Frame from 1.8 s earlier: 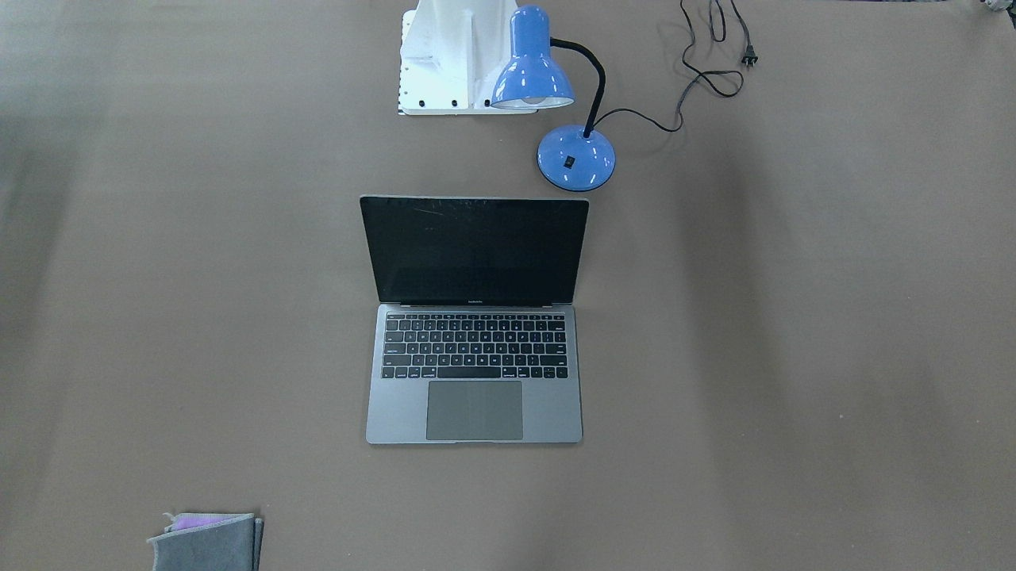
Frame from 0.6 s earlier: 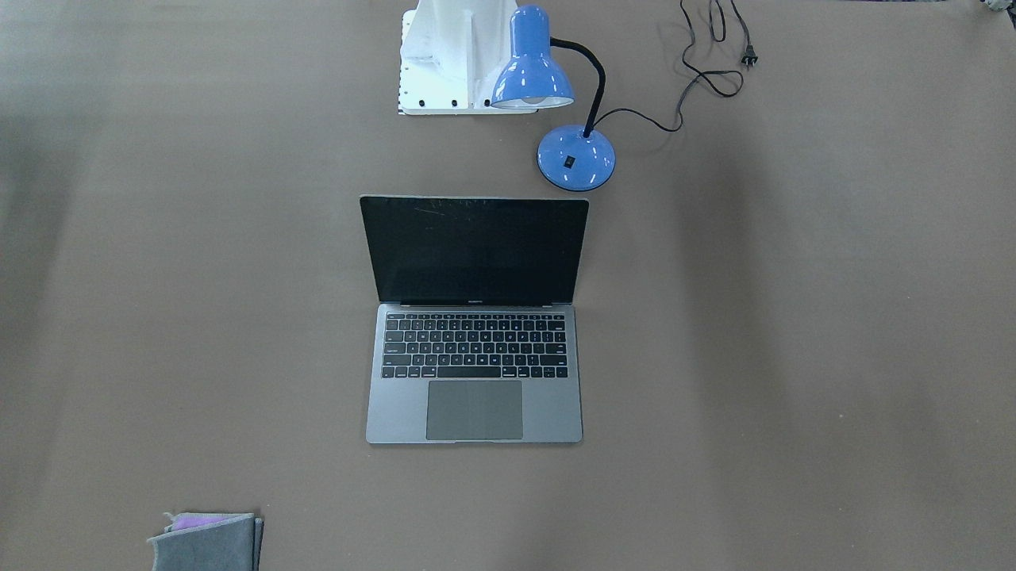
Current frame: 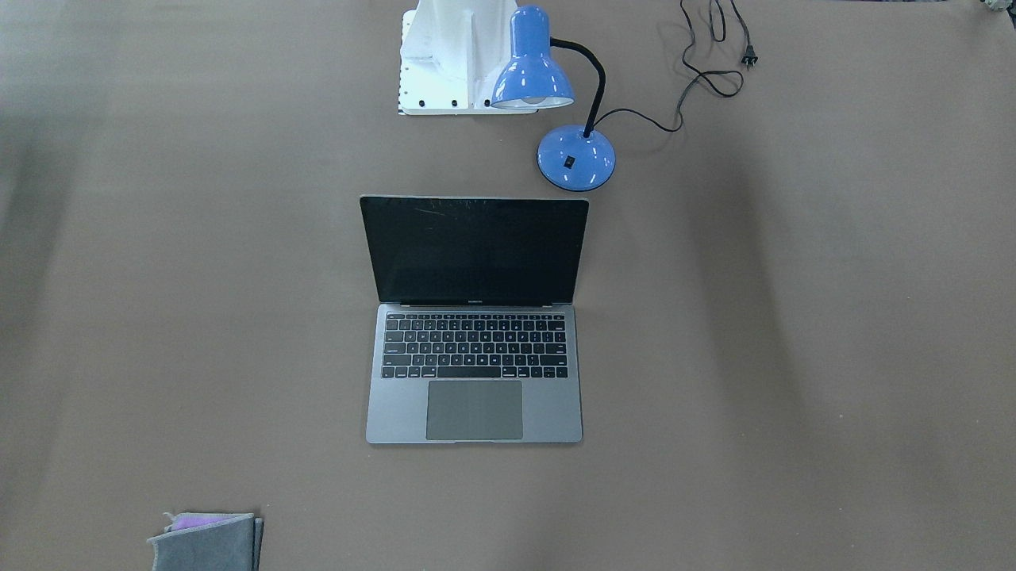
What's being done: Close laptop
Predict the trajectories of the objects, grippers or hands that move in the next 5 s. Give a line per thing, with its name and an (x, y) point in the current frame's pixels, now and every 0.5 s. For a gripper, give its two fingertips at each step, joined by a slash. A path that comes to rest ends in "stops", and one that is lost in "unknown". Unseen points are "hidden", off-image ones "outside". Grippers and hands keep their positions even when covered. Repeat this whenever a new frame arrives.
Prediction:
robot's left gripper: outside outside outside outside (949, 308)/(891, 283) (803, 265)/(761, 240) (708, 223)/(705, 220) (653, 195)/(653, 195) (601, 184)/(601, 184) (573, 185)/(573, 185) (559, 186)/(559, 186)
robot's right gripper: outside outside outside outside (19, 241)/outside (152, 204)/(99, 228) (212, 192)/(204, 196) (258, 176)/(258, 176) (304, 164)/(304, 164) (357, 164)/(357, 164) (377, 164)/(377, 164)

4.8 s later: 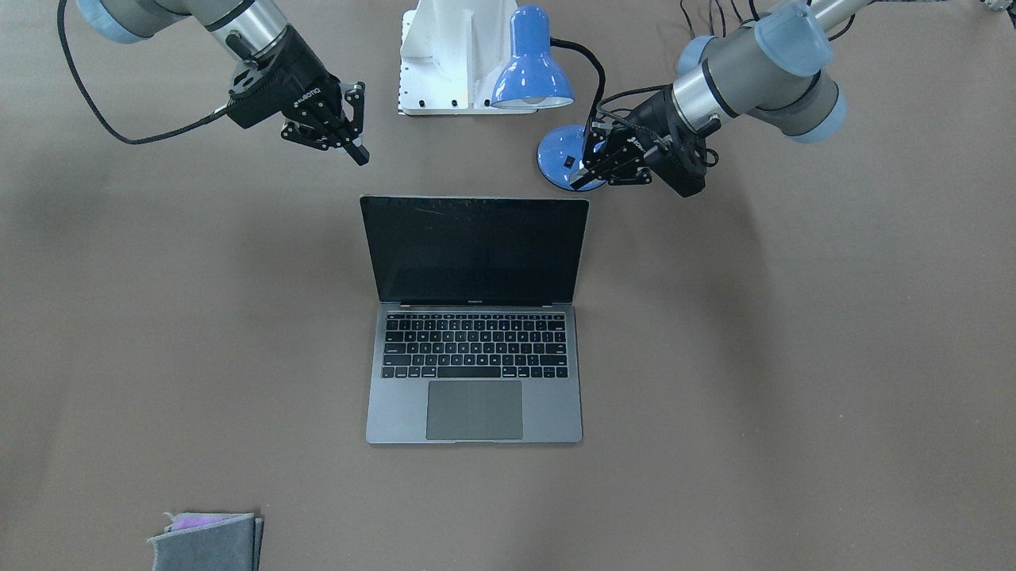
silver laptop: (475, 319) (475, 319) (475, 319) (475, 322) (475, 327) (475, 333) (475, 349) (475, 368) stops
robot's left gripper: (562, 186)/(562, 186) (555, 185)/(555, 185) (554, 186)/(554, 186) (560, 193)/(560, 193) (565, 201)/(565, 201) (568, 222)/(568, 222) (580, 264)/(580, 264) (590, 298)/(590, 298) (590, 342)/(590, 342) (568, 382)/(568, 382) (549, 408)/(549, 408)
robot's right gripper: (371, 163)/(371, 163) (391, 171)/(391, 171) (391, 181)/(391, 181) (394, 192)/(394, 192) (398, 202)/(398, 202) (393, 223)/(393, 223) (387, 266)/(387, 266) (385, 329)/(385, 329) (395, 374)/(395, 374) (396, 399)/(396, 399) (398, 413)/(398, 413)

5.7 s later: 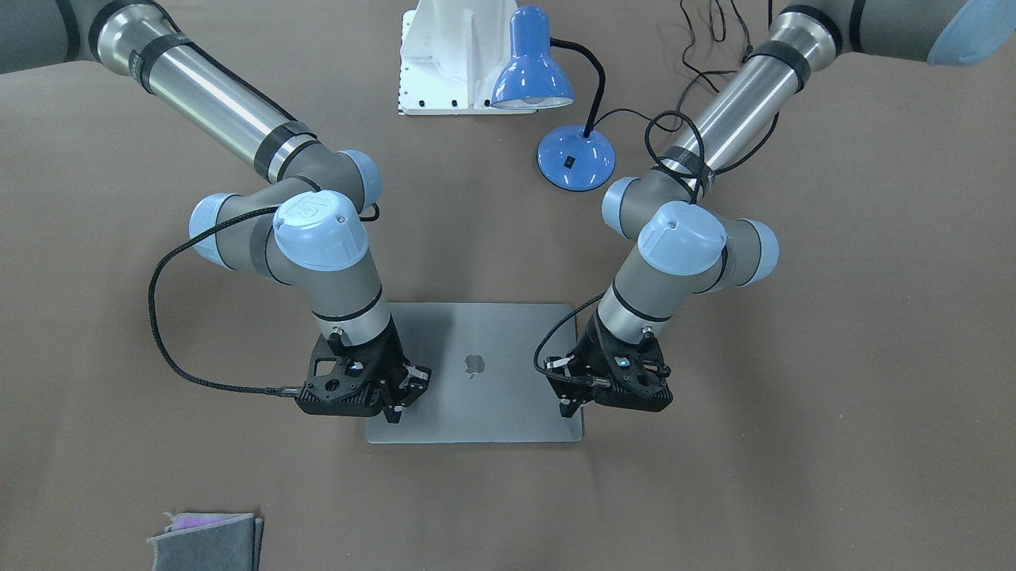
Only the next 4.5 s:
robot's left gripper: (560, 419)/(560, 419) (556, 418)/(556, 418) (592, 394)/(588, 393) (818, 360)/(766, 346) outside/(984, 291) outside outside stops
robot's right gripper: (396, 419)/(396, 419) (393, 427)/(393, 427) (308, 446)/(306, 446) (70, 439)/(25, 448) outside outside outside outside stops

